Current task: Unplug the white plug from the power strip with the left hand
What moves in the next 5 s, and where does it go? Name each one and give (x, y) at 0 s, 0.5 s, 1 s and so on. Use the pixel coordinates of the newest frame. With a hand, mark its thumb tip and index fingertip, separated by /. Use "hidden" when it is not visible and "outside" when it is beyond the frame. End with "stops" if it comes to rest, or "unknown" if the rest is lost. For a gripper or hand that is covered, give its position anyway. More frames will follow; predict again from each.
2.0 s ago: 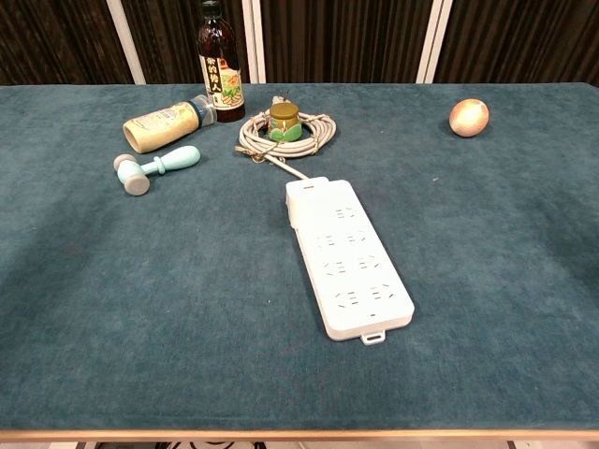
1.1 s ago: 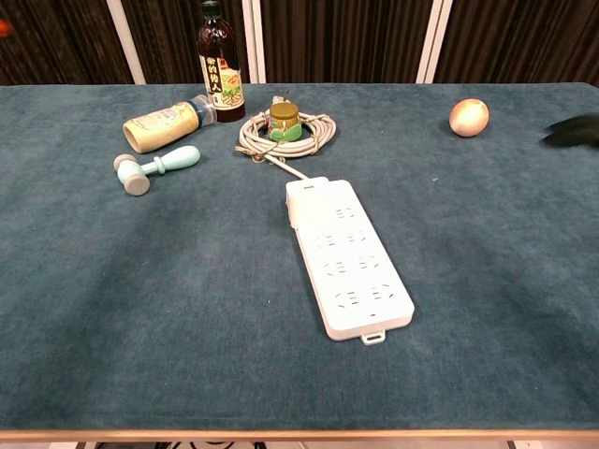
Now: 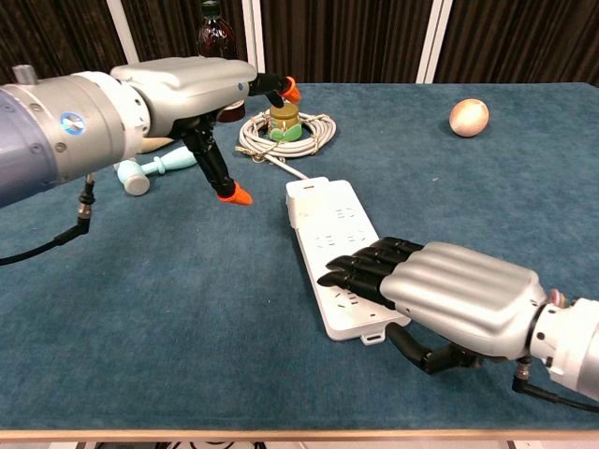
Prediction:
left robot hand: (251, 201)/(299, 100) (279, 231)/(326, 138) (294, 241)/(337, 171) (302, 237)/(341, 187) (303, 234)/(341, 195) (302, 233)/(340, 198) (302, 232)/(335, 206) (300, 233)/(332, 206) (298, 233)/(330, 206) (298, 232)/(330, 205) (300, 230)/(332, 202)
right robot hand: (389, 327)/(317, 282) (391, 334)/(321, 289) (402, 337)/(330, 291) (411, 335)/(340, 289) (418, 331)/(348, 284) (419, 326)/(350, 280) (419, 327)/(351, 280) stops

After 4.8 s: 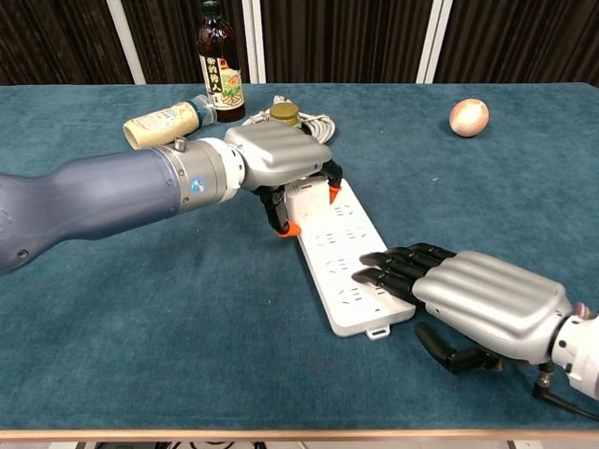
white plug: (308, 200) (310, 199) (316, 197) (319, 197) (310, 198) (310, 198) (310, 197) (314, 178) (302, 145) (225, 156) (171, 205)
left robot hand: (299, 231)/(331, 203) (302, 229)/(334, 200) (306, 225)/(339, 191) (313, 221)/(342, 187) (308, 221)/(334, 189) (307, 220)/(333, 186) (307, 218)/(332, 186) (314, 198)/(336, 166) (304, 163)/(325, 130) (228, 174)/(247, 144) (162, 203)/(198, 140)
right robot hand: (418, 325)/(352, 276) (416, 327)/(352, 275) (415, 328)/(351, 274) (414, 330)/(350, 277) (413, 332)/(347, 280) (412, 334)/(346, 282) (413, 337)/(346, 285) (413, 339)/(345, 287) (410, 329)/(343, 281) (415, 234)/(353, 172) (490, 190)/(439, 93)

